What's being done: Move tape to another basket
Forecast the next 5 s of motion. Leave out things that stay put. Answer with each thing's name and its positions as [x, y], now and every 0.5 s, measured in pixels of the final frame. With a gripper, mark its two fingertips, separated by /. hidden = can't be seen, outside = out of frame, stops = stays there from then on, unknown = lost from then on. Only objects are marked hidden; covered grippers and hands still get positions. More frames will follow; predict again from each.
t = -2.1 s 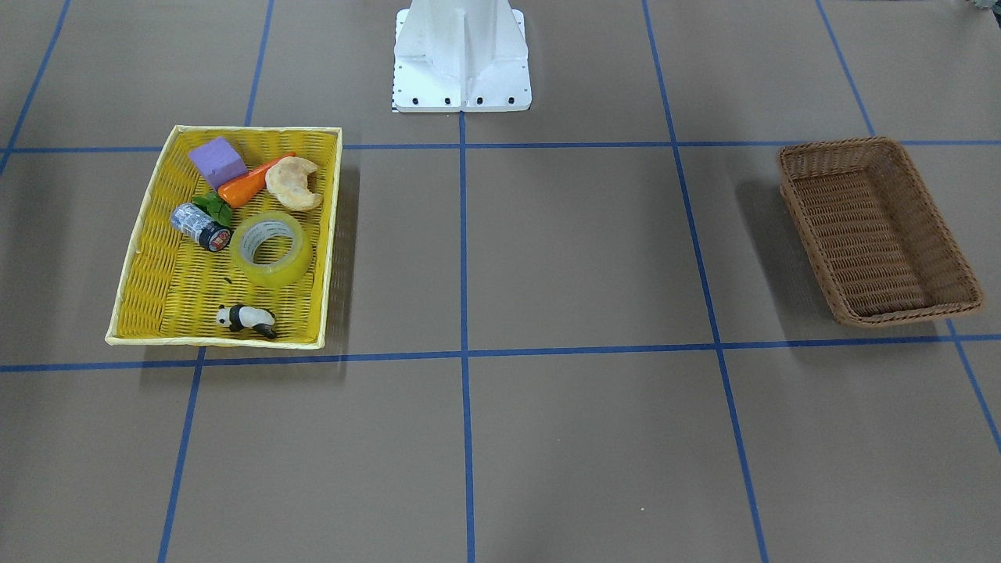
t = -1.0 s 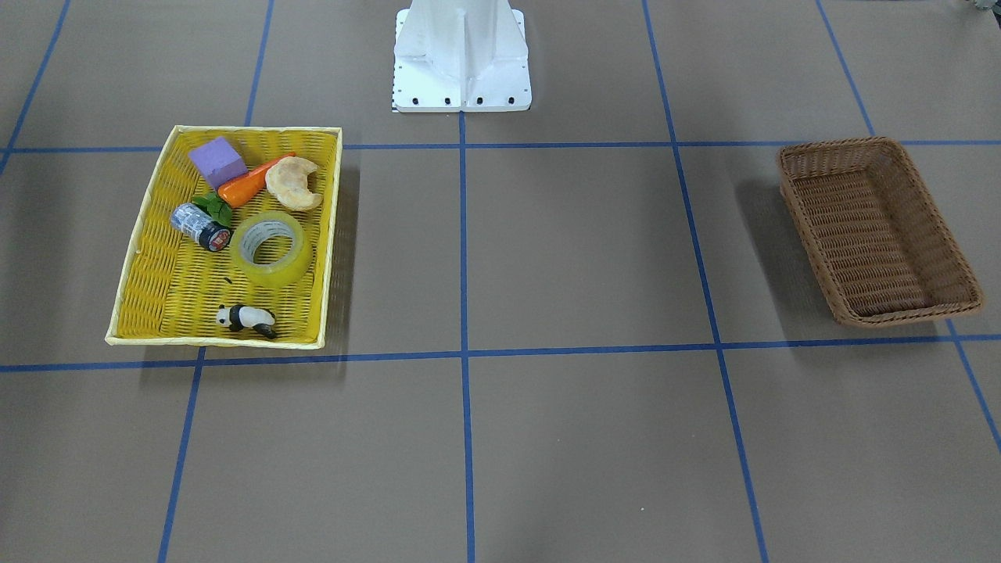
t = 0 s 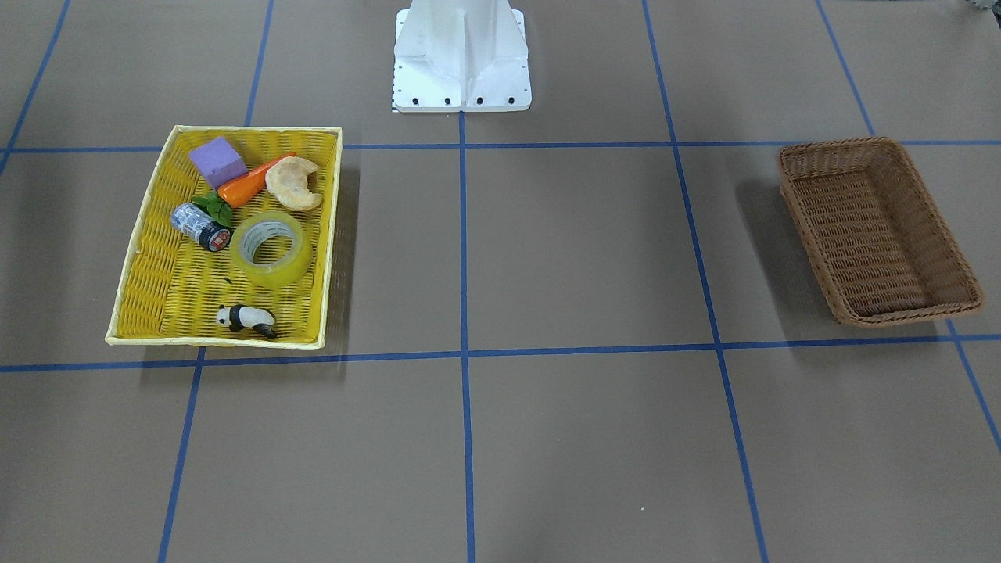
yellow tape roll: [271, 249] [271, 249] [271, 249] [271, 249] [271, 249] [271, 249] [269, 247] [265, 242] [261, 238] [313, 207] [393, 164]
robot's left gripper: outside outside outside outside outside outside outside outside outside outside/[993, 171] outside/[967, 151]
robot's right gripper: outside outside outside outside [103, 247]/[43, 265] [249, 251]/[195, 264] [266, 248]/[220, 259] [254, 251]/[228, 259] [244, 249]/[232, 253] [271, 235]/[259, 239] [370, 179]/[359, 185]

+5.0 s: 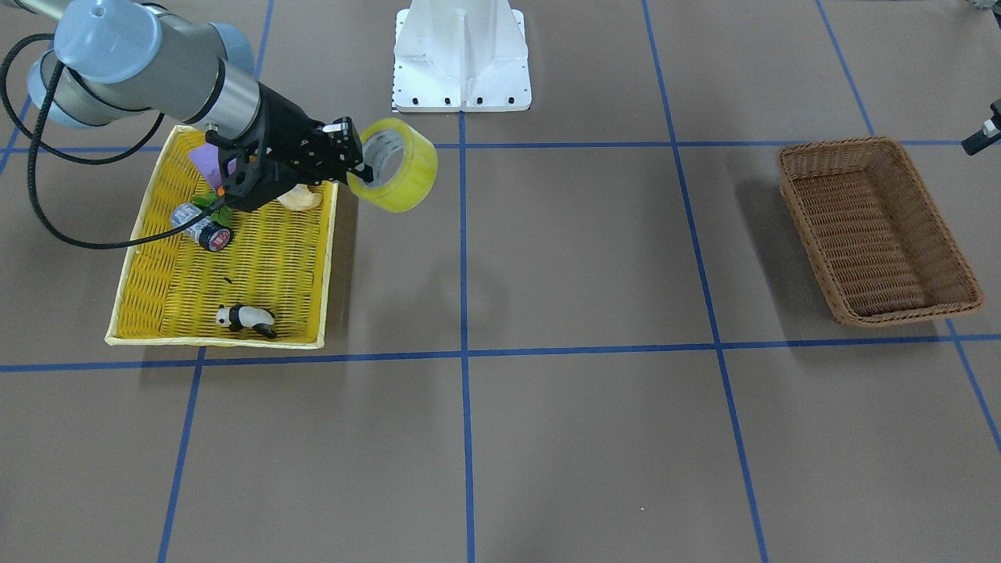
yellow tape roll: [393, 164] [430, 134] [468, 104] [489, 89] [494, 88] [497, 88] [501, 83] [505, 71] [508, 58] [518, 46] [521, 40]
robot's left gripper: outside/[968, 151] [985, 162]/[956, 137] [964, 158]/[940, 125] [926, 194]/[883, 154] [806, 208]/[764, 176] [723, 202]/[686, 171] [655, 171]/[635, 149] [581, 108]/[577, 76] [553, 67]/[557, 29] [541, 54]/[547, 16] [535, 41]/[541, 5]
robot's right gripper: [369, 180]/[358, 185] [420, 127]/[411, 134] [460, 110]/[452, 118] [472, 106]/[465, 114] [476, 109]/[469, 117] [482, 106]/[475, 114] [486, 106]/[481, 114] [492, 90]/[489, 99] [500, 78]/[497, 87] [510, 66]/[507, 75] [515, 57]/[512, 66]

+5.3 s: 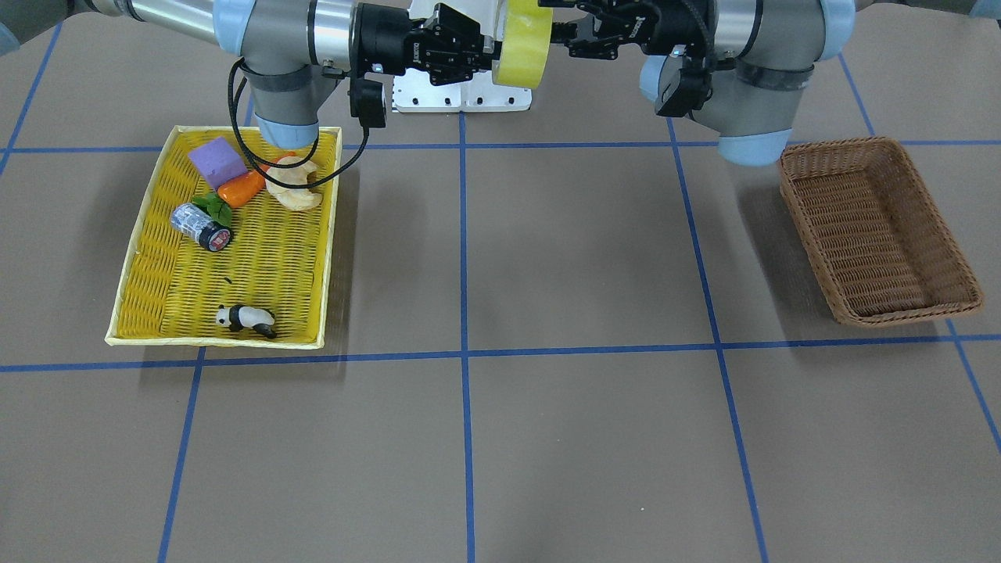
yellow tape roll: [522, 36] [522, 30] [524, 27] [591, 77] [677, 141] [768, 184] [862, 212] [949, 237] [912, 233] [887, 233] [878, 242]
robot's left gripper: [533, 32]/outside [529, 16]/[530, 3] [529, 9]/outside [568, 42]/[571, 31] [668, 117]/[669, 106] [808, 196]/[804, 187] [924, 232]/[915, 228] [936, 231]/[926, 229] [895, 228]/[885, 228] [868, 225]/[858, 226] [862, 234]/[852, 235]
robot's right gripper: [514, 55]/[512, 64] [513, 54]/[511, 64] [505, 40]/[498, 77] [478, 67]/[470, 110] [416, 137]/[393, 180] [275, 230]/[230, 264] [133, 281]/[71, 310] [35, 269]/outside [27, 242]/outside [31, 236]/outside [33, 237]/outside

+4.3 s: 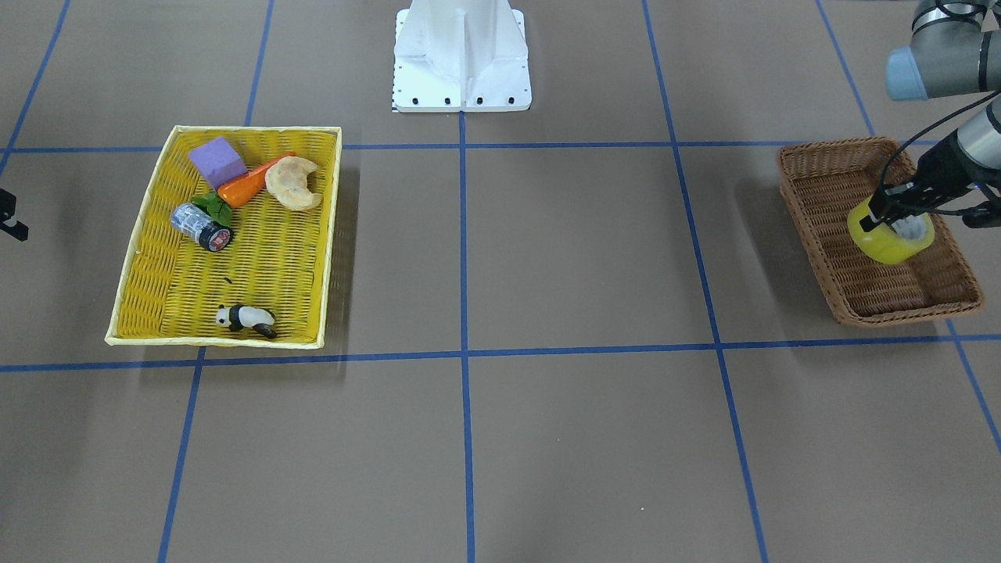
yellow tape roll: [890, 230] [882, 238] [876, 245] stops
robot's left gripper: [875, 225]/[865, 225] [865, 229]/[854, 230] [860, 241]/[849, 242] [866, 245]/[849, 246] [906, 233]/[855, 233] [992, 205]/[927, 196] outside/[966, 178] outside/[977, 183] stops
robot's right gripper: [29, 237]/outside [33, 237]/outside [34, 237]/outside [34, 236]/outside [23, 231]/outside outside outside outside outside stops

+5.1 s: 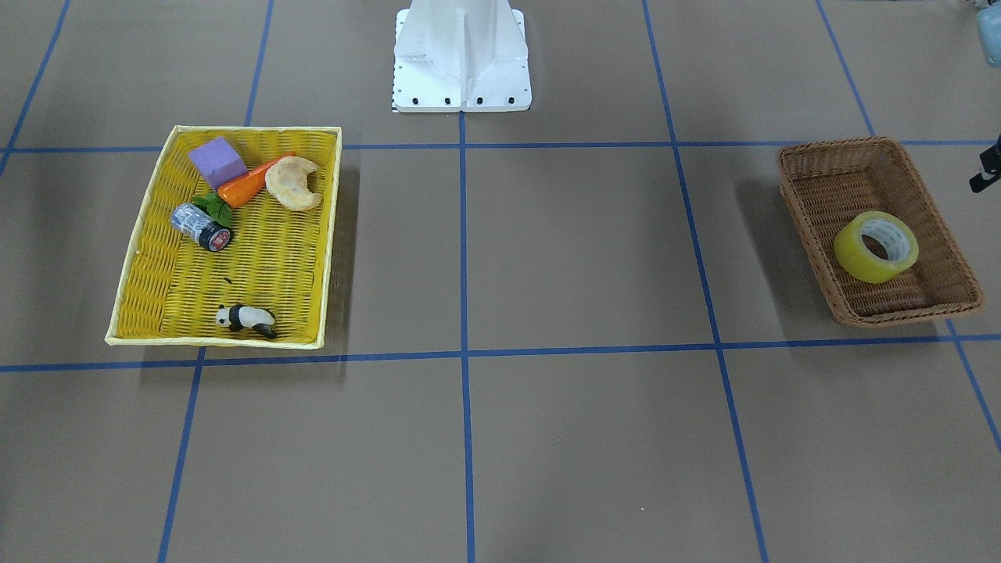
robot's left gripper: outside/[976, 186] outside/[973, 179] outside/[972, 177] outside/[974, 182] outside/[978, 196] outside/[981, 222] stops

